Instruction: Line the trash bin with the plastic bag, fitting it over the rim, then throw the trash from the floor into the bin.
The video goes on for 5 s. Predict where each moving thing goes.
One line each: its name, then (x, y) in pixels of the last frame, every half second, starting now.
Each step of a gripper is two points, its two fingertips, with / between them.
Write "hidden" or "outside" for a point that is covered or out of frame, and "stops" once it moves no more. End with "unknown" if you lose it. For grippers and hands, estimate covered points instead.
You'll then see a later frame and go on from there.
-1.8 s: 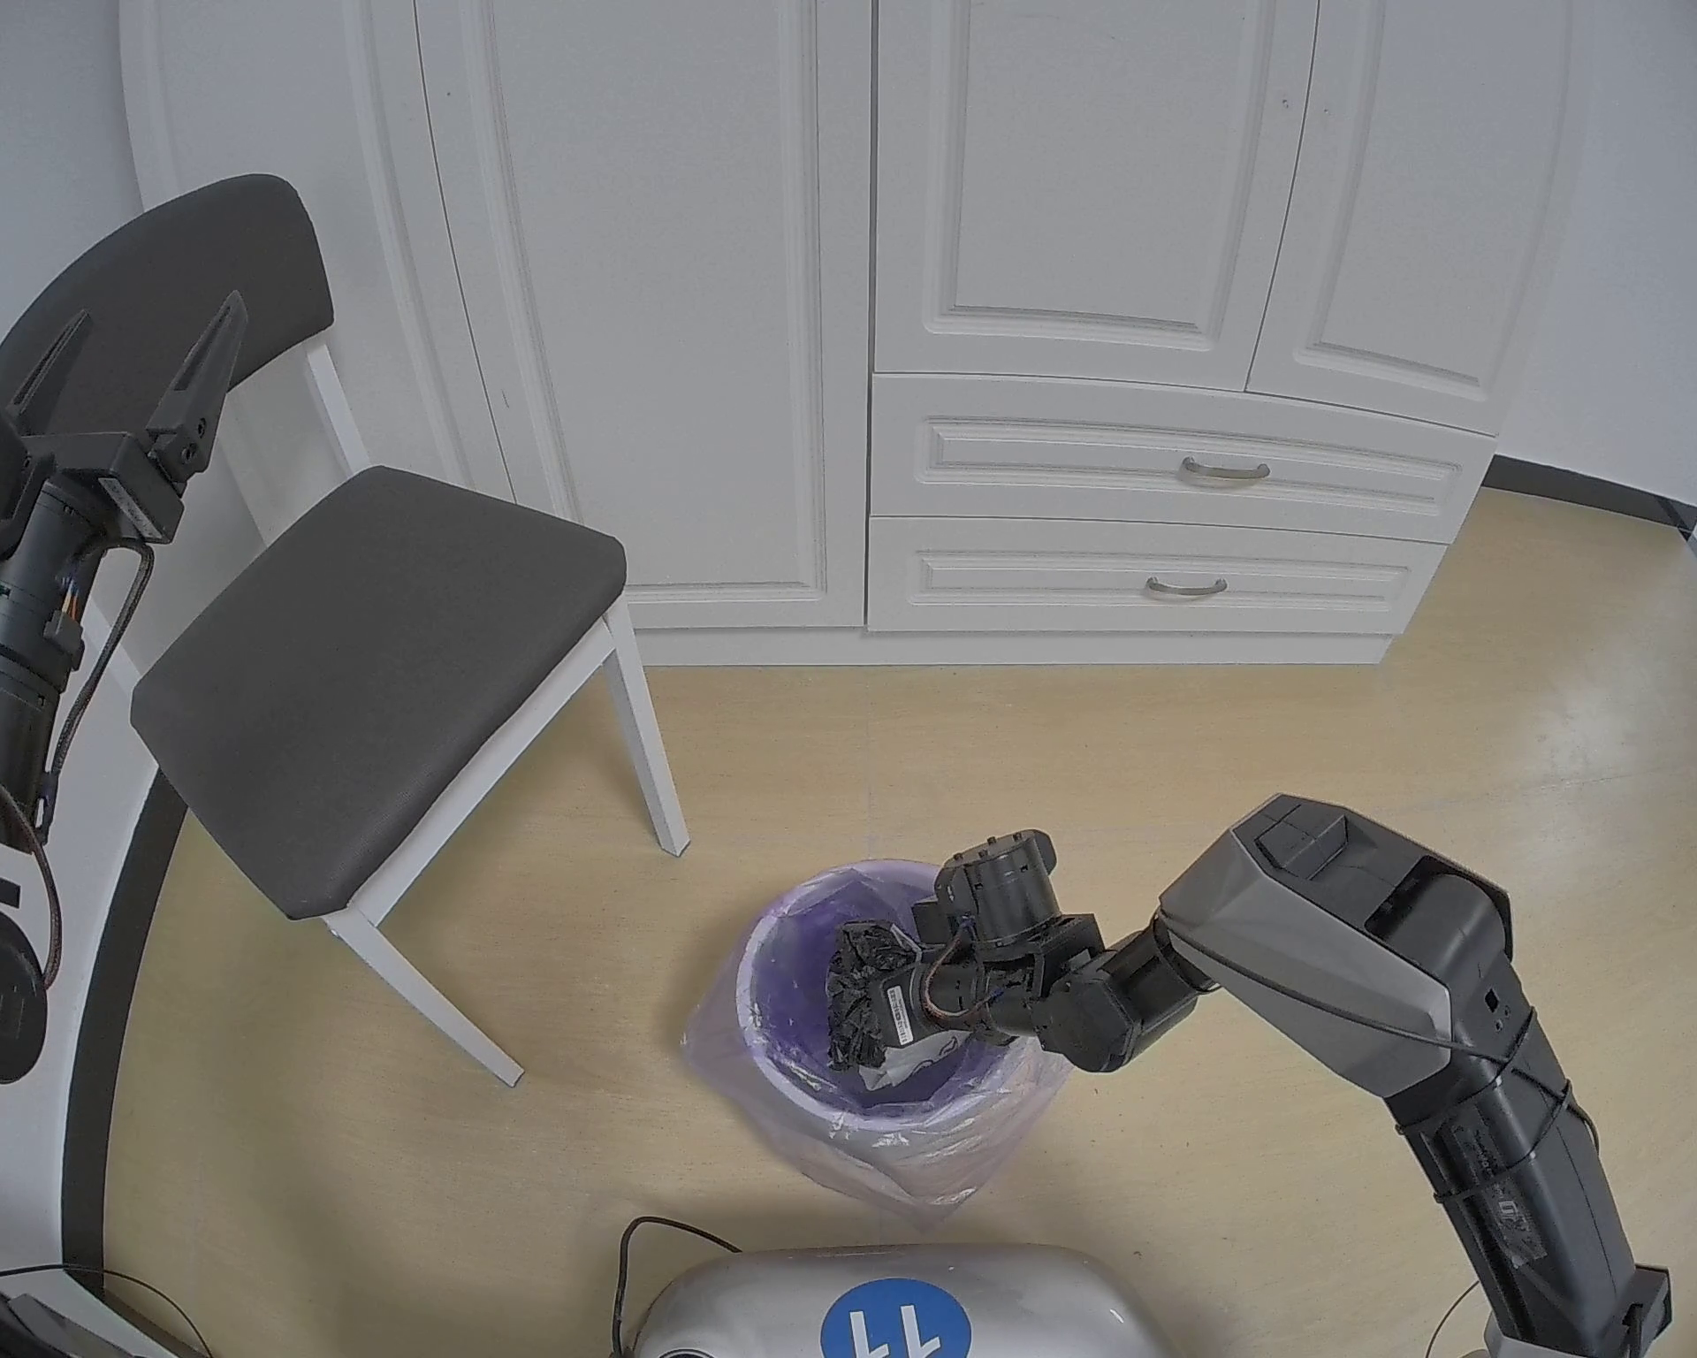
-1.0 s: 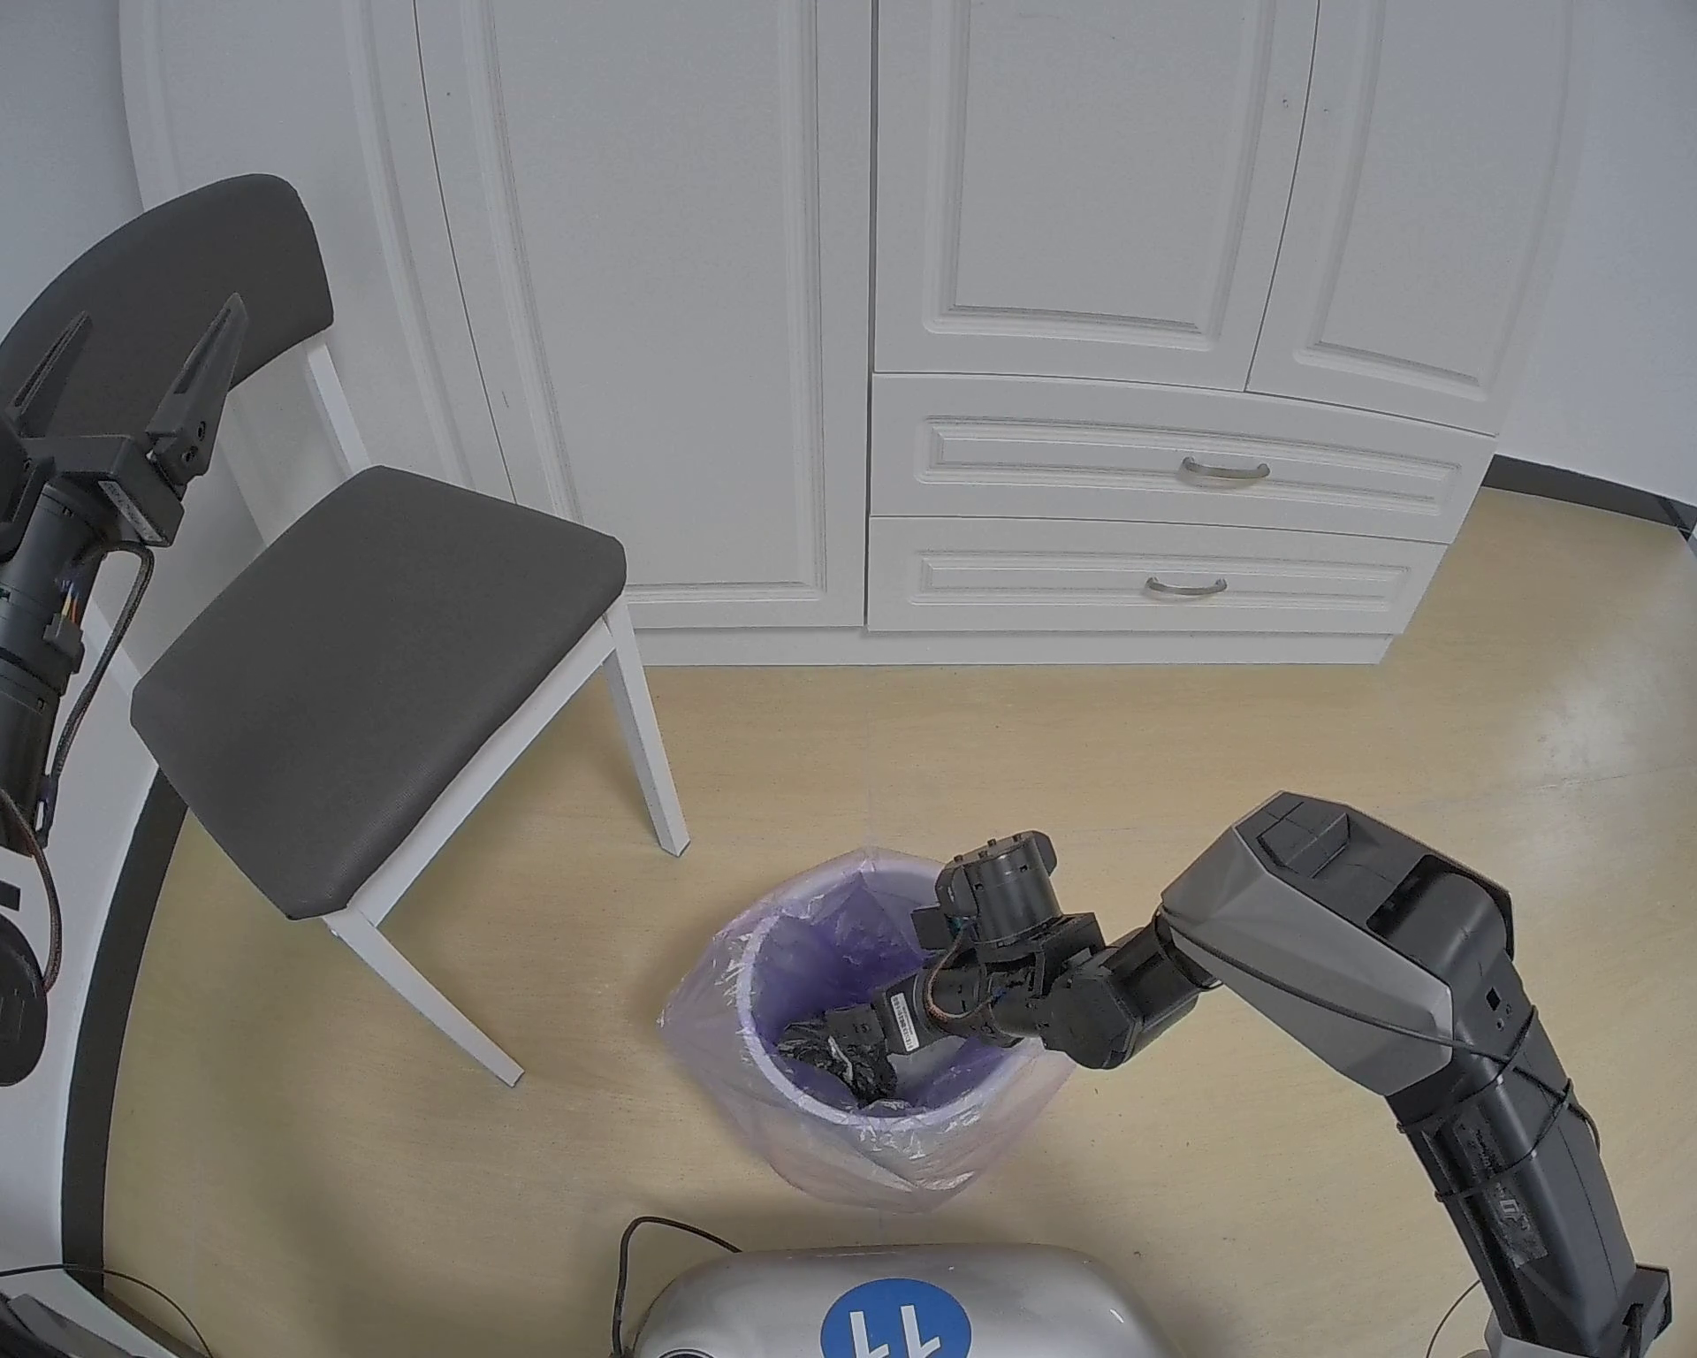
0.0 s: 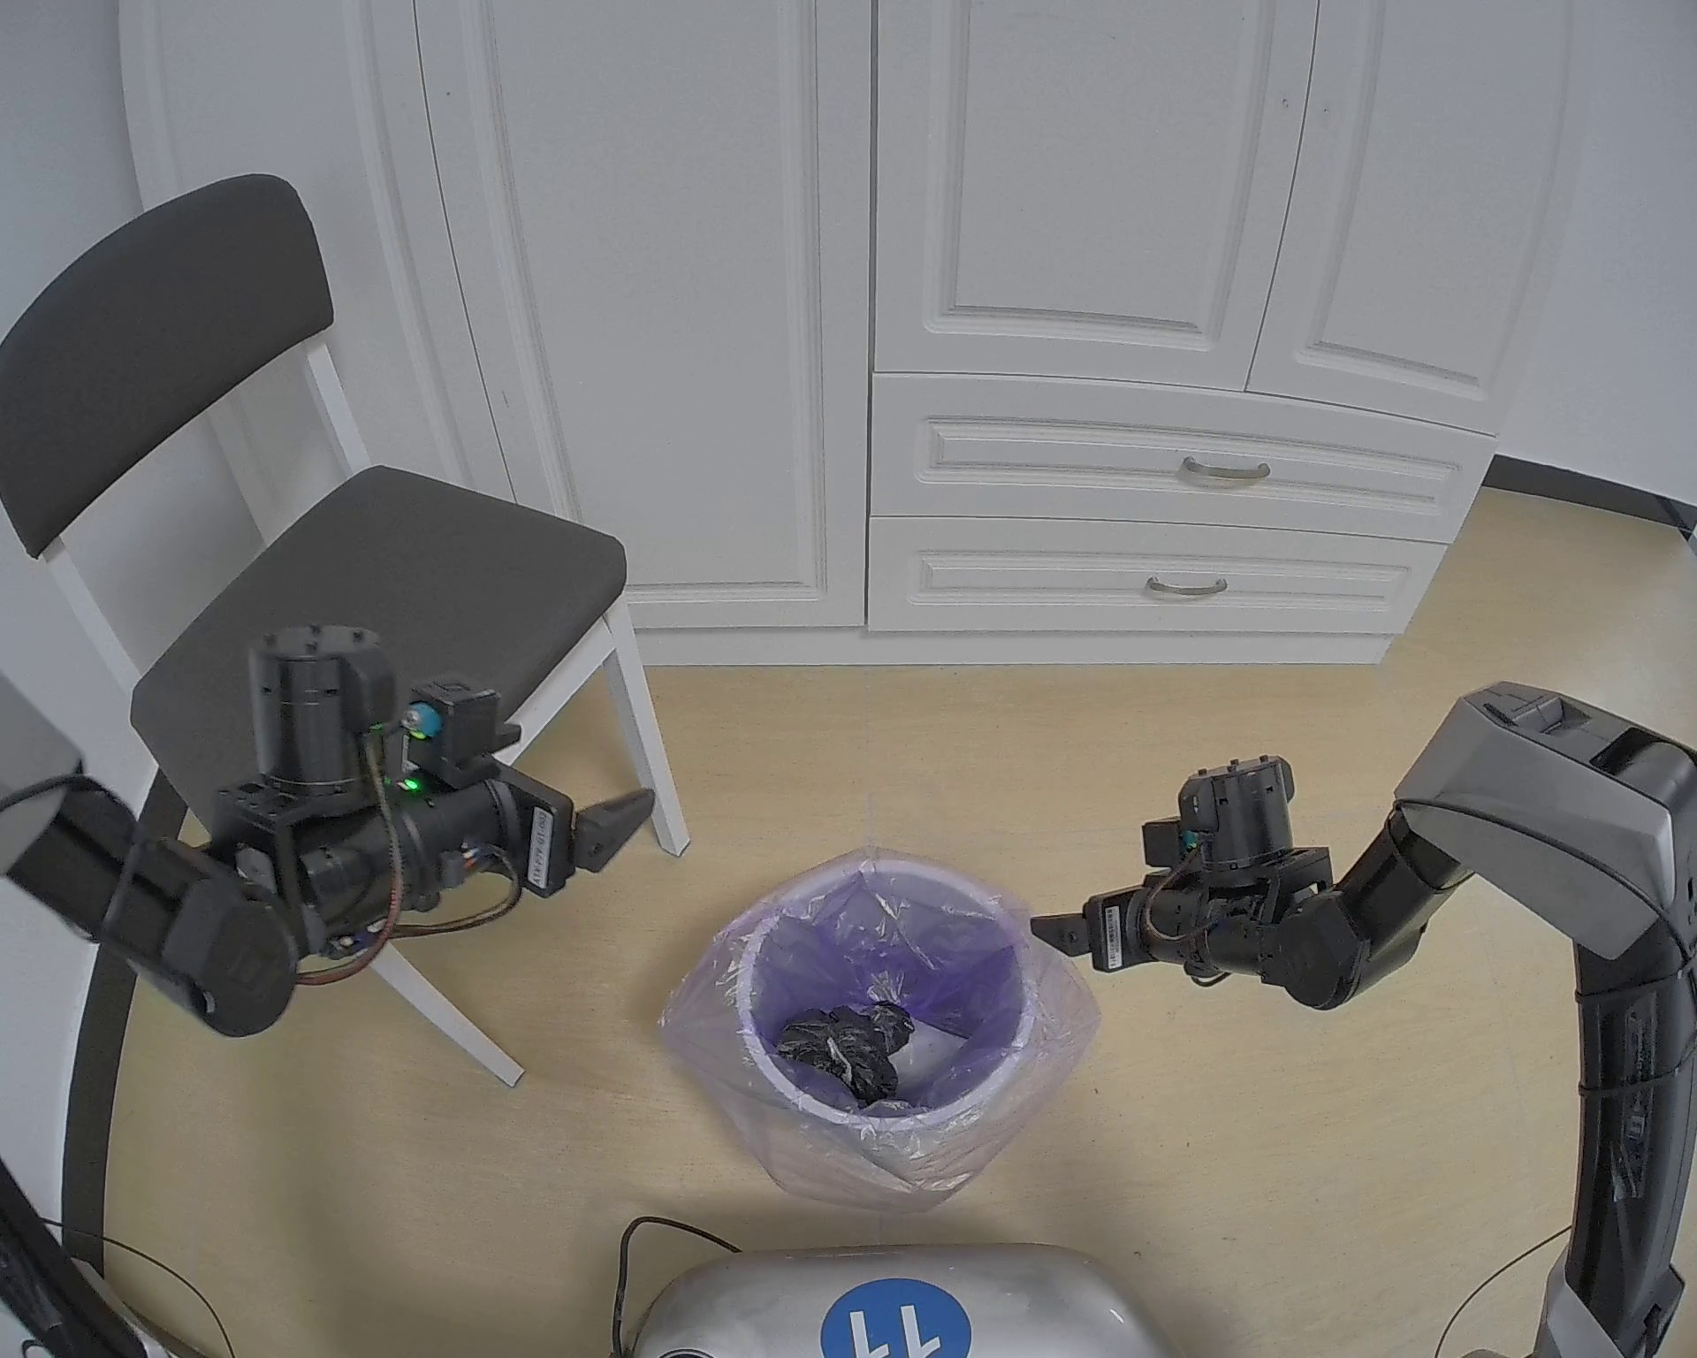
robot's left gripper: (520, 737)/(646, 796) (567, 857)/(674, 900) (573, 899)/(674, 937) (586, 939)/(681, 975) (604, 971)/(693, 1002) (619, 949)/(706, 976) (638, 954)/(722, 983) (668, 895)/(754, 927) (648, 869)/(735, 899) (647, 832)/(744, 868) (686, 751)/(793, 789)
robot's right gripper: (1040, 925)/(1139, 901) (1086, 997)/(1167, 965) (1061, 946)/(1132, 911) (1015, 982)/(1083, 946) (997, 970)/(1070, 945) (1000, 973)/(1072, 949) (1002, 967)/(1075, 943) (1001, 950)/(1075, 928) (1008, 932)/(1080, 909) (1056, 932)/(1121, 902) (1093, 863)/(1161, 834)

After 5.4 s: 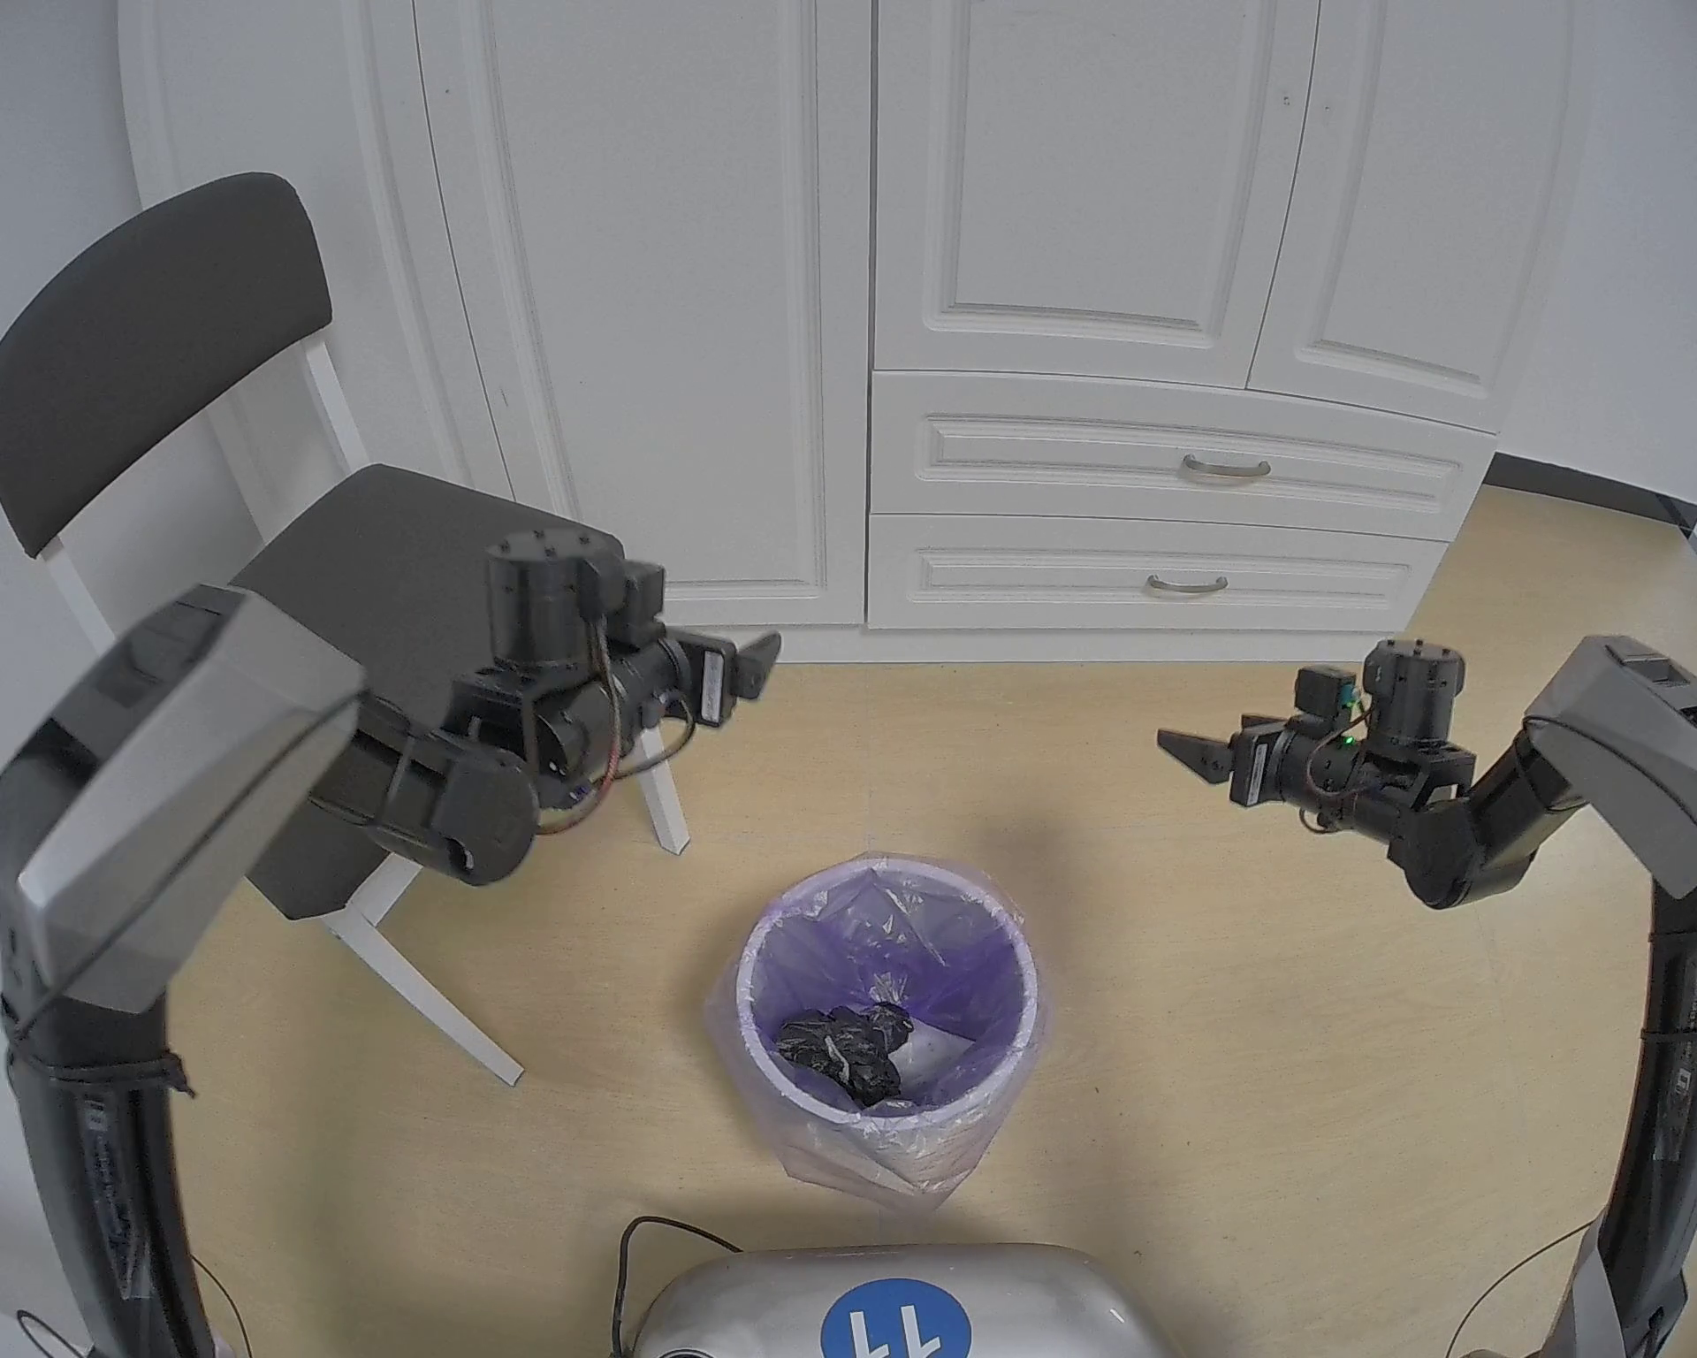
robot's left gripper: (638, 598)/(766, 622) (257, 356)/(381, 316) (105, 274)/(226, 206) outside/(48, 264) outside outside outside outside outside outside outside
robot's right gripper: (1167, 728)/(1248, 714) (1351, 407)/(1432, 433) (1500, 221)/(1577, 281) (1694, 231)/outside outside stops

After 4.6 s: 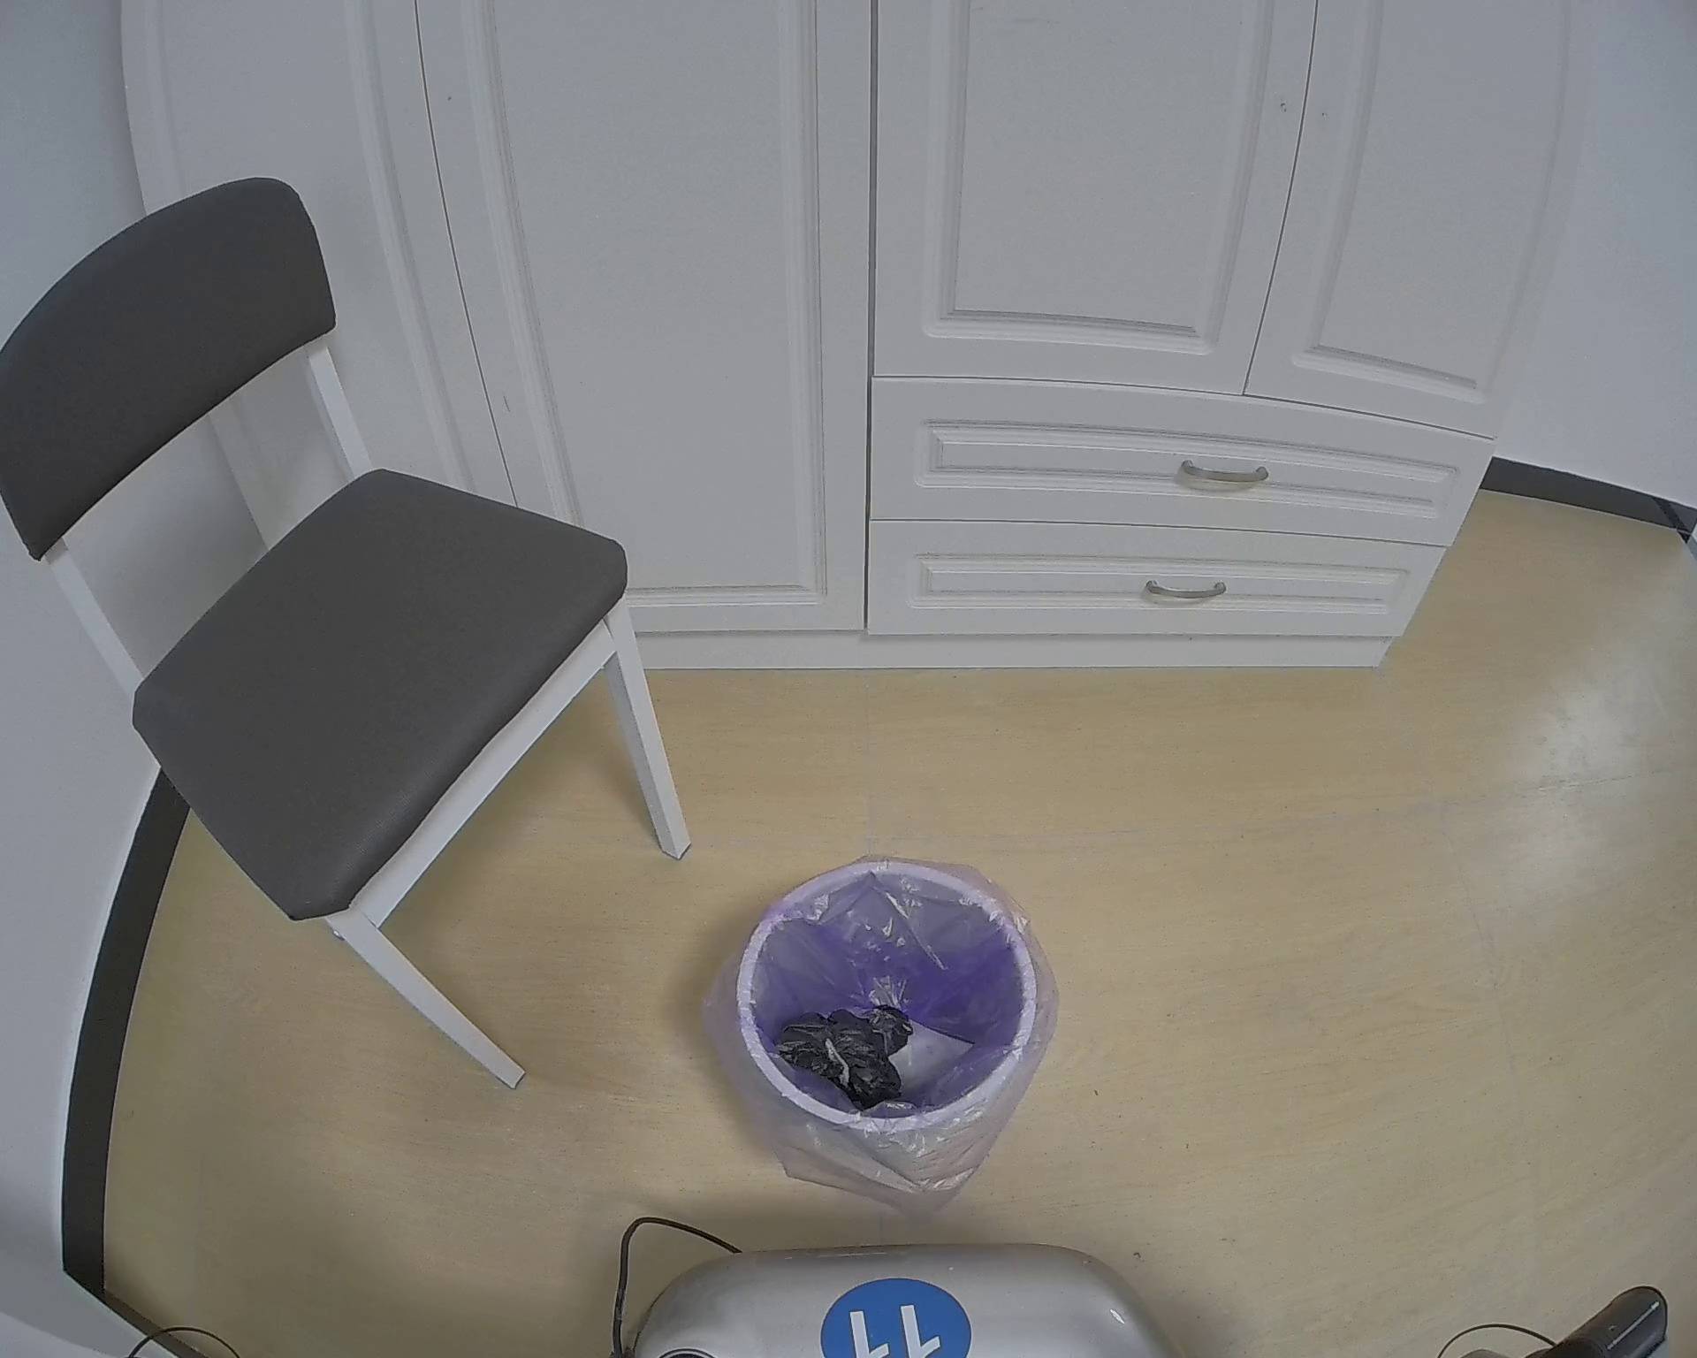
robot's left gripper: outside outside outside/(72, 1107) (13, 1090)/(125, 1143) (40, 1116)/(157, 1169) (42, 1118)/(159, 1171) (41, 1118)/(159, 1171) (64, 1136)/(185, 1194) (78, 1144)/(201, 1207) stops
robot's right gripper: outside outside outside (1615, 1125)/outside (1579, 1157)/(1675, 1076) (1575, 1162)/(1675, 1074) (1572, 1166)/(1670, 1081) (1574, 1161)/(1666, 1098) stops

